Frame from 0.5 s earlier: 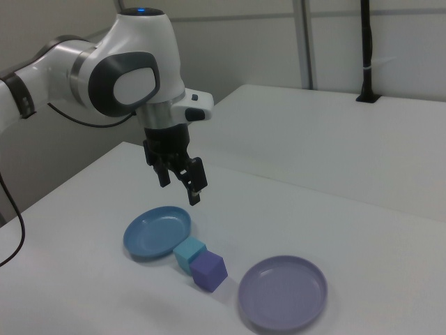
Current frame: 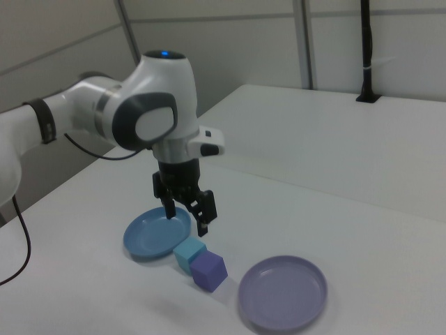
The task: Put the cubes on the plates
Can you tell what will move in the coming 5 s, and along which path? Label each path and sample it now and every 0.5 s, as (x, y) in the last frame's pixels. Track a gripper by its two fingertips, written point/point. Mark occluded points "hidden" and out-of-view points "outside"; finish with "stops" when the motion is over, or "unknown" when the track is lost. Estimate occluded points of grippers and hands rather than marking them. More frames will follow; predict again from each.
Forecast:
purple cube: (208, 271) (208, 271) (208, 271) (208, 271) (227, 273) (251, 275) (268, 278) (271, 282) (274, 286) stops
gripper: (203, 234)/(174, 219) (218, 253)/(190, 239) (224, 265)/(197, 255) (218, 271)/(193, 262) (215, 275)/(198, 268) (238, 265)/(223, 257) (276, 291)/(262, 278) (283, 287)/(259, 266) (226, 244)/(205, 227) (195, 245)/(181, 229) (193, 255)/(180, 241)

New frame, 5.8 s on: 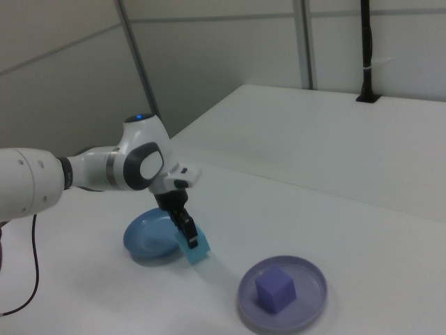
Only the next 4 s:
light blue cube: (192, 244) (171, 233) (162, 228) stops
gripper: (195, 247)/(187, 237) (174, 229)/(168, 219) (165, 233)/(157, 219) (170, 228)/(159, 214) (212, 233)/(191, 219) (225, 236)/(196, 219) (226, 240)/(197, 223) stops

